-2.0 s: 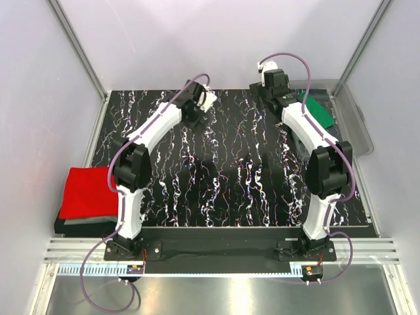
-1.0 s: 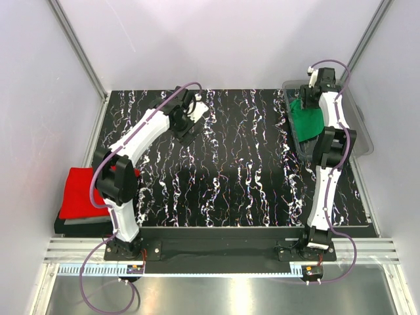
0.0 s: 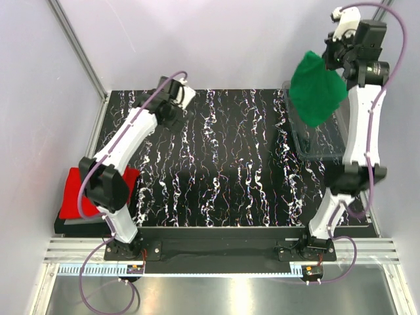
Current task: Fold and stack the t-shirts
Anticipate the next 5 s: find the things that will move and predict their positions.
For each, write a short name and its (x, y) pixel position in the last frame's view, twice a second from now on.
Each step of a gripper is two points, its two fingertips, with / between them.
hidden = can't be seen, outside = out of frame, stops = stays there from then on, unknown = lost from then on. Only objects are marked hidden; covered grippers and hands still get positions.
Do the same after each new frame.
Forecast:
green t-shirt: (317, 89) (230, 113) (201, 150) (200, 151) (200, 151) (200, 151) (202, 150) (188, 141) (196, 153) (200, 157) (200, 157)
robot's left gripper: (157, 116)/(175, 130) (126, 127)/(150, 136) (121, 132)/(144, 140) (120, 144)/(143, 148) (122, 144)/(144, 148) (122, 144)/(144, 148) (123, 144)/(144, 148) (117, 130)/(140, 134) (154, 150)/(167, 161) (174, 178)/(178, 185) (175, 186)/(180, 193)
robot's right gripper: (322, 55)/(322, 55) (252, 56)/(252, 56) (231, 117)/(237, 111) (189, 161)/(188, 152) (175, 177)/(174, 168) (175, 183)/(174, 174) (173, 159)/(173, 159) (193, 62)/(193, 62) (252, 129)/(252, 129) stops

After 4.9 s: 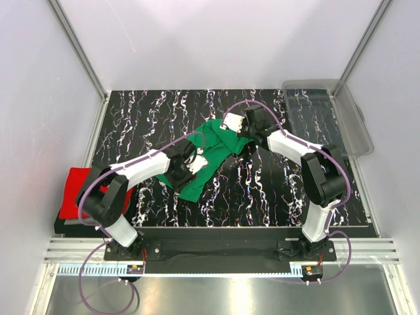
green t-shirt: (200, 157) (200, 157) (202, 155) (206, 159) (208, 161) (207, 161) (198, 156) stops
robot's left gripper: (175, 184)/(180, 191) (175, 187)/(179, 193) (171, 180)/(171, 180) (146, 166)/(146, 166) (155, 178)/(155, 178) (150, 162)/(150, 162) (139, 142)/(139, 142) stops
robot's right gripper: (252, 127)/(252, 127) (252, 127)/(252, 127) (254, 127)/(254, 127) (264, 124)/(264, 124) (269, 130)/(269, 130) (274, 123)/(274, 123) (269, 132)/(275, 126) (245, 159)/(247, 150) (244, 155)/(247, 146) (243, 151)/(245, 142) (243, 145)/(243, 145)

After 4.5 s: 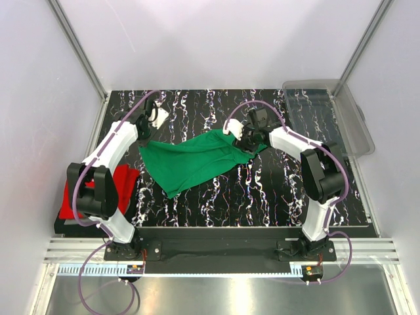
green t-shirt: (198, 156) (198, 156) (198, 156) (198, 156) (202, 154) (205, 151) stops
robot's right gripper: (243, 151)/(245, 142) (243, 145)/(243, 145) (242, 152)/(245, 144) (244, 155)/(246, 149) (245, 139)/(245, 139) (241, 101)/(247, 92) (250, 132)/(256, 121) (230, 150)/(235, 139) (233, 148)/(236, 139) (238, 145)/(238, 145) (258, 161)/(262, 152)

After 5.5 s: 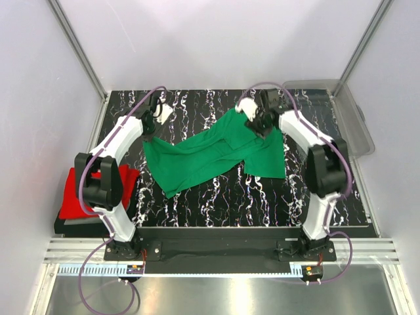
green t-shirt: (217, 150) (217, 150) (217, 150) (217, 150) (217, 150) (217, 150) (217, 150) (215, 148) (219, 115) (228, 95) (221, 106)
robot's left gripper: (145, 139)/(145, 139) (143, 142)/(143, 142) (142, 142)/(142, 142) (142, 143)/(142, 143) (144, 142)/(144, 142) (145, 141)/(145, 141) (145, 138)/(145, 138) (145, 136)/(145, 136) (126, 76)/(126, 76) (109, 70)/(109, 70) (104, 73)/(104, 73)
robot's right gripper: (258, 136)/(262, 129) (260, 129)/(264, 124) (262, 130)/(267, 125) (260, 131)/(264, 128) (261, 134)/(263, 132) (262, 133)/(262, 133) (262, 125)/(262, 125) (263, 114)/(263, 114) (280, 36)/(280, 36) (310, 14)/(310, 14) (321, 24)/(321, 24)

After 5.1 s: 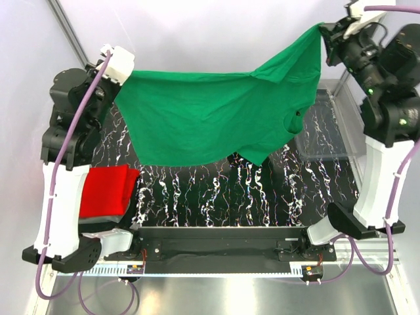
green t-shirt: (220, 108) (224, 113) (230, 140) (223, 167) (218, 153) (217, 144) (216, 143) (215, 137) (208, 128) (219, 120) (223, 132)
robot's left gripper: (104, 73)/(104, 73) (74, 64)/(74, 64) (68, 87)/(68, 87) (126, 109)/(126, 109) (145, 113)/(145, 113) (148, 108)/(148, 108) (148, 101)/(148, 101) (145, 95)/(145, 95) (143, 84)/(143, 84) (132, 83)/(132, 83) (100, 85)/(100, 85)
robot's right gripper: (323, 24)/(323, 24) (360, 25)/(360, 25) (390, 46)/(390, 46) (302, 65)/(302, 65) (268, 78)/(268, 78) (263, 79)/(263, 79) (264, 79)/(264, 79) (264, 69)/(264, 69) (265, 73)/(265, 73) (289, 55)/(289, 55) (319, 66)/(319, 66)

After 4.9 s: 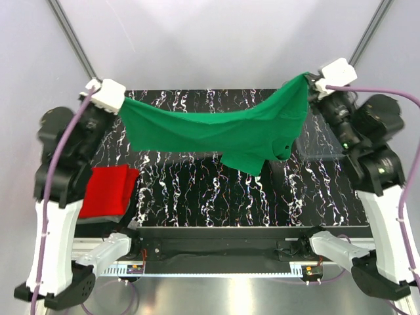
green t-shirt: (226, 128) (216, 140) (222, 123) (228, 120) (224, 152) (217, 172) (215, 165) (219, 137) (225, 118) (228, 152) (223, 166)
robot's left gripper: (112, 92)/(112, 92) (110, 80)/(110, 80) (117, 84)/(117, 84) (93, 99)/(93, 99) (99, 93)/(99, 93) (142, 119)/(142, 119) (146, 122)/(146, 122) (142, 86)/(142, 86) (117, 103)/(117, 103) (112, 92)/(112, 92) (153, 123)/(153, 123)
robot's right gripper: (307, 73)/(307, 73) (315, 47)/(315, 47) (303, 45)/(303, 45) (356, 63)/(356, 63) (347, 40)/(347, 40) (267, 88)/(267, 88) (262, 89)/(262, 89) (284, 60)/(284, 60) (332, 74)/(332, 74) (334, 45)/(334, 45) (265, 93)/(265, 93)

